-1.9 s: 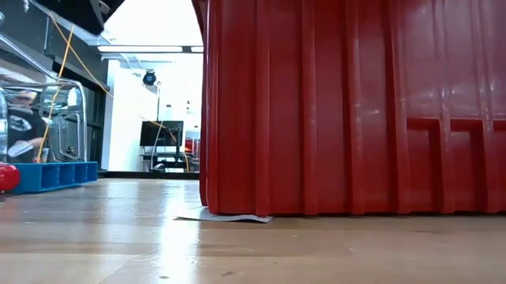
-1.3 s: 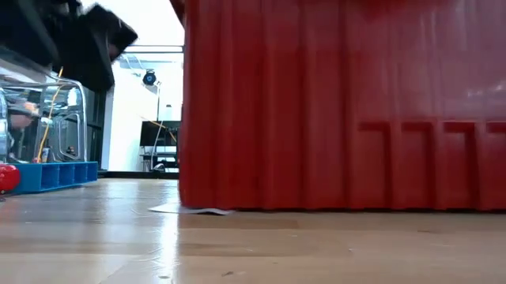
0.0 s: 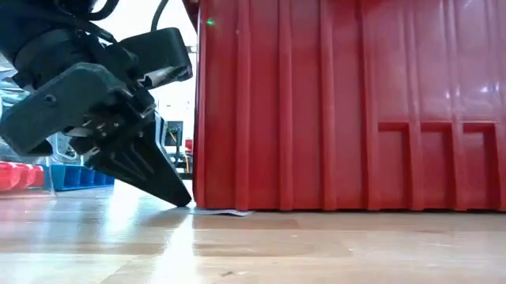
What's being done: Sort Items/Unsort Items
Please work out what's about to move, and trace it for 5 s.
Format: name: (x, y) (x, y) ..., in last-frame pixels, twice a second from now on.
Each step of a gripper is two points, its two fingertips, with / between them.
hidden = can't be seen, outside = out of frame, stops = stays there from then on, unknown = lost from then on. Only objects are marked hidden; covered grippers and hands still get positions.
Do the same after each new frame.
white paper sheet: (212, 210) (219, 212) (43, 224) (8, 228) (8, 228) (18, 229) (30, 229) (38, 230) hidden hidden hidden
long blue block: (74, 177) (74, 177) (73, 177) (64, 178) stops
clear plastic container: (32, 129) (32, 129) (36, 126) (44, 125) stops
red and blue block stack: (16, 177) (16, 177) (11, 177) (1, 178) stops

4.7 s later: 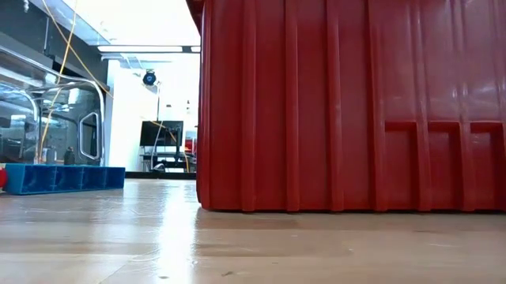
red plastic bin: (353, 105) (353, 105) (353, 105) (353, 105) (353, 105) (353, 105) (353, 105) (352, 105) (355, 105) (361, 106) (365, 106)
long blue block: (64, 178) (64, 178) (64, 178) (64, 178) (64, 178) (64, 178) (65, 178) (66, 177) (89, 152) (127, 113) (175, 57)
left gripper: outside outside outside outside outside (114, 39)/(118, 35) (107, 140)/(100, 136) (95, 176)/(81, 170) (107, 158)/(94, 152) (137, 113)/(129, 109) (159, 80)/(154, 77)

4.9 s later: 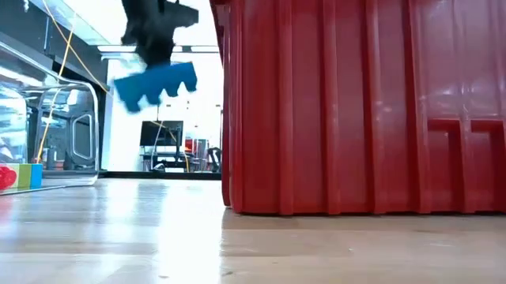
long blue block: (156, 84) (204, 16) hidden hidden hidden hidden hidden hidden hidden hidden hidden
clear plastic container: (43, 125) (43, 125) (43, 125) (43, 125) (43, 125) (43, 125) (43, 125) (43, 125) (37, 122) (30, 118) (30, 118)
red and blue block stack: (3, 177) (3, 177) (3, 177) (3, 177) (3, 177) (3, 177) (3, 177) (3, 177) (9, 177) (16, 177) (16, 177)

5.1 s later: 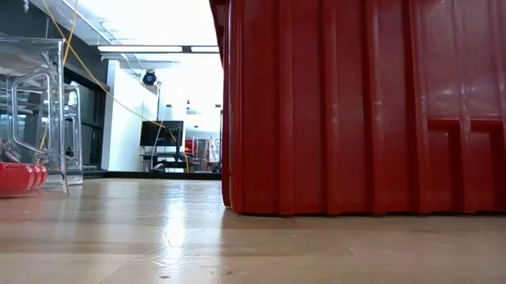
red plastic bin: (365, 106) (365, 106) (365, 106) (364, 106) (355, 106) (341, 105) (338, 105) (338, 105) (338, 105) (341, 105) (355, 105)
clear plastic container: (30, 118) (30, 118) (82, 132) (95, 134) (95, 134) (95, 134) (89, 121) (94, 115) (108, 115) (119, 116) (119, 116)
red and blue block stack: (16, 177) (16, 177) (77, 176) (91, 175) (91, 175) (91, 175) (103, 160) (111, 158) (116, 167) (119, 174) (119, 174)
green and teal block stack: hidden hidden hidden hidden hidden hidden (115, 118) (121, 135) (131, 162) (141, 184) (146, 183)
left gripper: outside outside outside (46, 85)/(53, 79) (85, 22)/(90, 19) (73, 56)/(78, 53) (30, 100)/(38, 93) (27, 120)/(39, 113) (57, 123)/(72, 120) (92, 134)/(108, 133) (141, 176)/(151, 170)
right gripper: outside outside outside outside outside (141, 22)/(145, 25) (142, 9)/(147, 14) outside outside outside outside

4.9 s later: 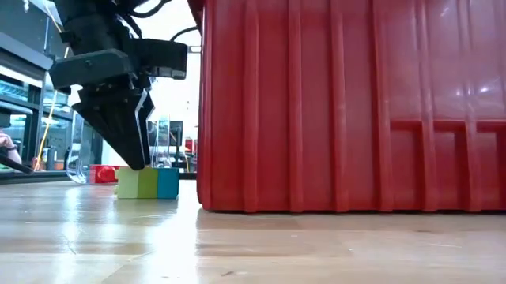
red plastic bin: (353, 105) (367, 107) stops
red and blue block stack: (119, 174) (119, 174) (119, 174) (119, 174) (119, 174) (119, 174) (119, 174) (126, 174) (135, 174) (143, 174) (148, 175)
green and teal block stack: (146, 183) (146, 183) (123, 136) hidden hidden hidden hidden hidden hidden hidden hidden
left gripper: (137, 170)/(148, 164) (157, 200)/(164, 192) (113, 146)/(126, 140) outside outside outside (108, 141)/(113, 138) (109, 151)/(113, 148) (109, 163)/(114, 159) (109, 175)/(114, 171) (139, 153)/(144, 150)

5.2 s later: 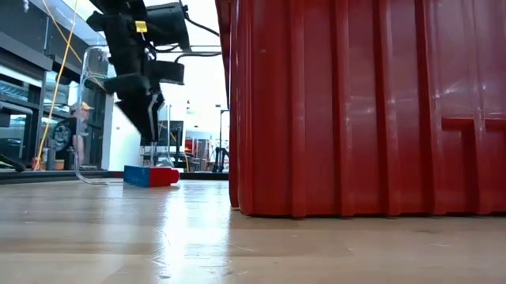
red and blue block stack: (150, 176) (150, 176) (143, 170) (135, 163) (160, 21) hidden hidden hidden hidden hidden hidden
left gripper: (151, 144)/(157, 142) (120, 169)/(151, 160) (124, 178)/(149, 169) (127, 187)/(147, 177) (155, 33)/(174, 20) outside outside outside outside outside outside

